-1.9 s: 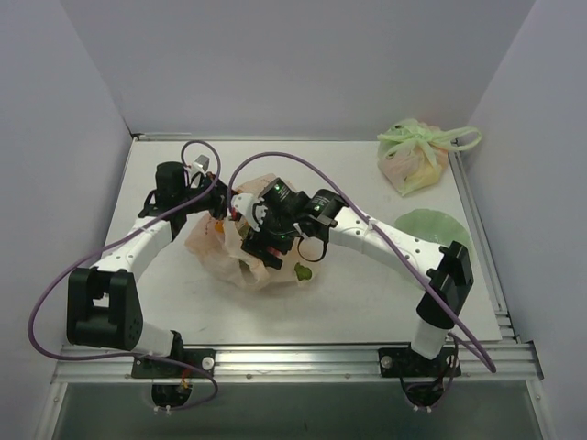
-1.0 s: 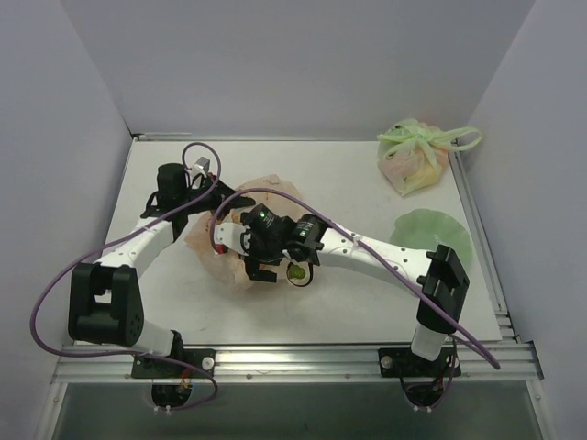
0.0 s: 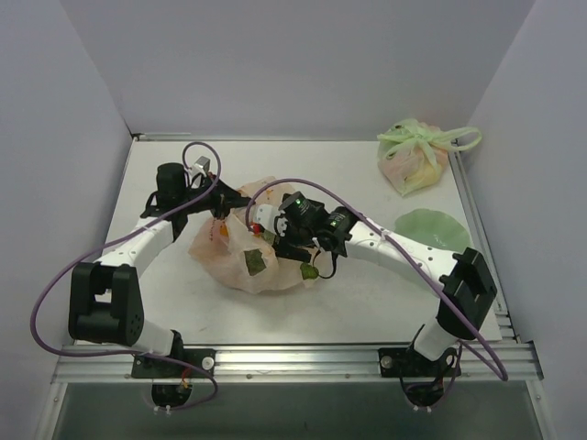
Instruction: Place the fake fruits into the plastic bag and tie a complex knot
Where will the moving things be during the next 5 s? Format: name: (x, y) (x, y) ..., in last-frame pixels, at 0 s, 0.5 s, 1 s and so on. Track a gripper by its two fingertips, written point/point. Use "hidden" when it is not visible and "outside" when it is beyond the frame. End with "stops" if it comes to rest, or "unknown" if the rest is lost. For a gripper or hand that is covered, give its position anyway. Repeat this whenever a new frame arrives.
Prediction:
peach plastic bag with banana print: (256, 239) (259, 236) (266, 236) (278, 233) (286, 225) (289, 223) (291, 218) (289, 207) (289, 228) (289, 248) (286, 246)
green netted fake melon: (261, 251) (265, 245) (268, 241) (282, 251) (286, 249) (288, 246) (289, 240) (288, 225) hidden hidden hidden
fake orange: hidden hidden (260, 213) (292, 221) (291, 214) (290, 212) (291, 213) (295, 215) (303, 234) (310, 250) (309, 250)
red fake fruit: hidden hidden (251, 267) (258, 273) (267, 274) (268, 272) hidden (268, 217) hidden hidden hidden
robot's left gripper: (255, 201)/(255, 201) (252, 199)/(252, 199) (250, 191)/(252, 186) (203, 152)/(216, 142) (209, 230)/(229, 245) (242, 267)/(255, 282) (274, 263)/(288, 276) (238, 196)/(238, 196) (223, 200)/(223, 200) (224, 204)/(224, 204) (223, 197)/(223, 197)
robot's right gripper: (298, 248)/(306, 213) (319, 226)/(324, 215) (309, 211)/(310, 209) (308, 220)/(310, 219) (311, 208)/(312, 207) (312, 203)/(314, 203) (312, 202)/(314, 202) (335, 190)/(336, 190) (344, 201)/(361, 195) (353, 202)/(371, 184) (339, 229)/(354, 206)

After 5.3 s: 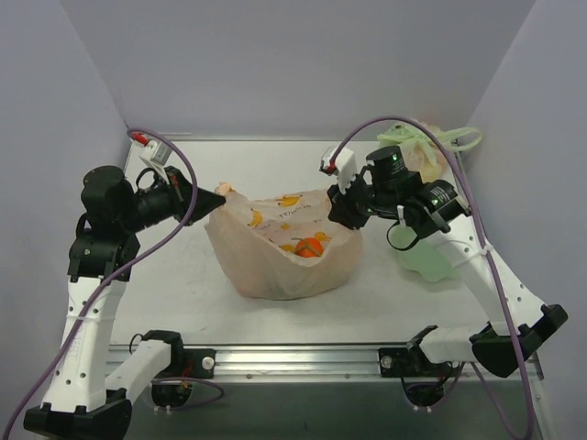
peach plastic bag with banana print: (284, 245) (291, 231) (293, 225) (292, 225) (292, 225) (292, 224) (294, 227) (296, 228) (297, 230) stops
fake orange: (309, 250) hidden hidden hidden (319, 228) (318, 229) (317, 230) (316, 230) (316, 232) (315, 235) hidden
robot's left gripper: (224, 197)/(224, 197) (200, 158)/(200, 158) (212, 210)/(212, 210) (203, 196)/(215, 210) (200, 181)/(217, 207) (239, 168)/(249, 198) (330, 166)/(337, 194) (349, 171)/(355, 197) (354, 189)/(354, 189) (355, 195)/(355, 195) (339, 179)/(341, 215)
robot's right gripper: (329, 217)/(332, 213) (381, 166)/(383, 164) (361, 214)/(370, 209) (359, 200)/(384, 185) (357, 215)/(374, 184) (358, 181)/(359, 179) (352, 195)/(353, 193) (352, 199)/(353, 196) (353, 216)/(364, 175) (346, 214)/(354, 175) (339, 199)/(339, 197)

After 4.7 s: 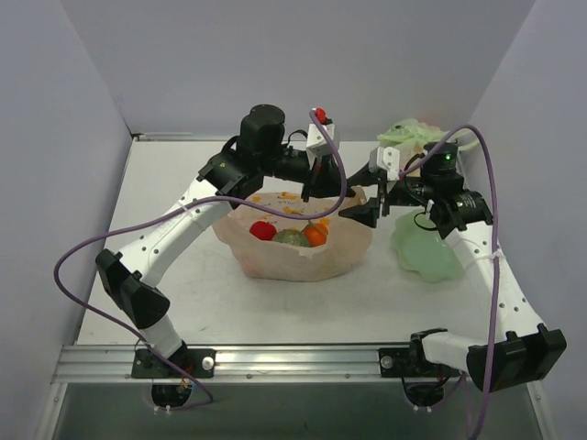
peach plastic bag with banana print: (295, 236) (300, 234) (293, 232) (293, 234) (299, 241) (295, 245) stops
robot's left gripper: (356, 193)/(356, 193) (312, 202)/(315, 244) (316, 200)/(318, 235) (315, 184)/(318, 216) (311, 239)/(311, 239) (307, 255)/(307, 255) (315, 230)/(313, 268) (219, 191)/(237, 225) (250, 219)/(258, 251) (270, 197)/(278, 228) (285, 220)/(285, 220)
robot's right gripper: (339, 212)/(342, 185) (341, 194)/(342, 192) (342, 198)/(343, 195) (344, 206)/(345, 204) (336, 206)/(337, 205) (322, 218)/(323, 218) (321, 215)/(322, 215) (320, 218)/(321, 217) (319, 219)/(320, 218) (316, 226)/(317, 225) (317, 226)/(318, 225)

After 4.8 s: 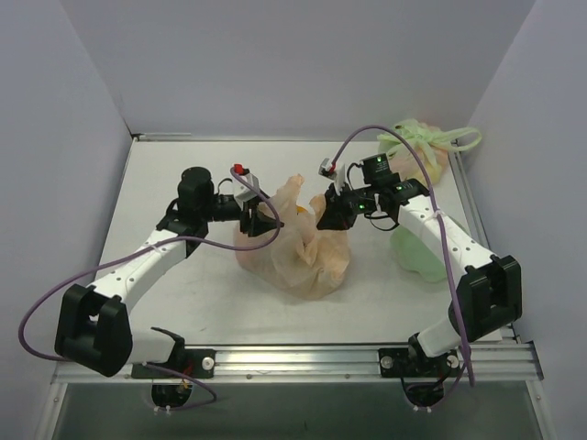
peach plastic bag with banana print: (295, 245) (299, 255) (298, 256) (299, 255) (300, 256) (300, 257) (300, 258) (300, 257) (299, 255) (300, 255) (301, 263)
robot's left gripper: (282, 206)/(285, 224) (294, 243)/(294, 243) (298, 241)/(298, 241) (299, 230)/(299, 230) (308, 233)/(308, 233) (287, 210)/(287, 226) (300, 199)/(300, 218) (306, 210)/(306, 210) (304, 207)/(304, 207) (301, 223)/(301, 223) (306, 263)/(306, 263)
robot's right gripper: (317, 227)/(318, 225) (307, 226)/(308, 224) (312, 259)/(310, 232) (319, 254)/(319, 223) (309, 243)/(311, 220) (311, 233)/(311, 231) (309, 234)/(310, 232) (311, 242)/(311, 229) (311, 238)/(312, 231) (307, 232)/(307, 231) (306, 249)/(307, 249)

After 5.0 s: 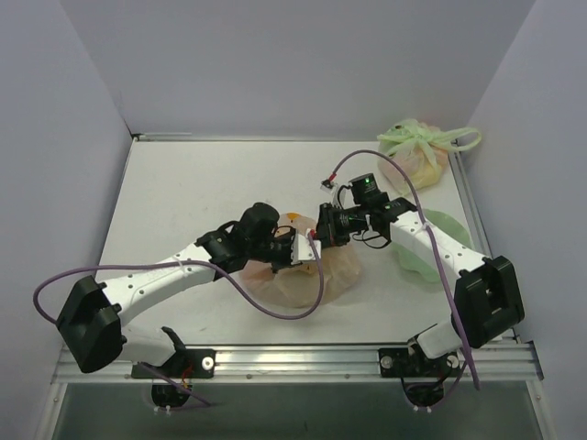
peach plastic bag with banana print: (301, 263) (298, 255) (297, 253) (298, 249) (298, 246) (299, 246) (298, 246) (297, 243) (299, 247) stops
robot's left gripper: (307, 262)/(307, 262) (302, 238)/(302, 238) (300, 250)/(300, 250) (298, 253)/(298, 253) (296, 237)/(296, 237) (296, 242)/(296, 242) (296, 234)/(296, 234) (293, 232)/(293, 232) (287, 234)/(287, 234) (289, 237)/(289, 237) (293, 231)/(293, 231)
robot's right gripper: (306, 248)/(307, 248) (308, 242)/(309, 243) (304, 238)/(306, 239) (305, 239)/(306, 240) (305, 227)/(315, 236) (318, 234)/(337, 209) (308, 248)/(309, 208) (308, 231)/(308, 219) (305, 224)/(305, 222) (313, 252)/(321, 217) (304, 252)/(303, 214)

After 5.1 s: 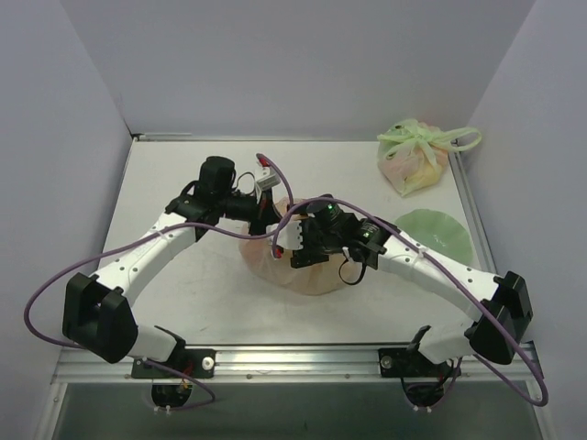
robot's left gripper: (292, 231)/(292, 231) (281, 225)/(281, 225) (276, 252)/(276, 252) (279, 223)/(285, 240) (299, 216)/(303, 229) (304, 226)/(304, 226) (297, 210)/(297, 210) (291, 211)/(291, 211) (301, 262)/(301, 262) (310, 254)/(310, 254) (296, 227)/(296, 227)
robot's right gripper: (305, 246)/(303, 215) (297, 226)/(298, 224) (307, 236)/(308, 234) (313, 241)/(314, 239) (309, 242)/(310, 240) (309, 244)/(311, 239) (310, 240)/(313, 233) (310, 234)/(311, 232) (306, 256)/(307, 255) (310, 257)/(312, 256) (313, 240)/(314, 240)

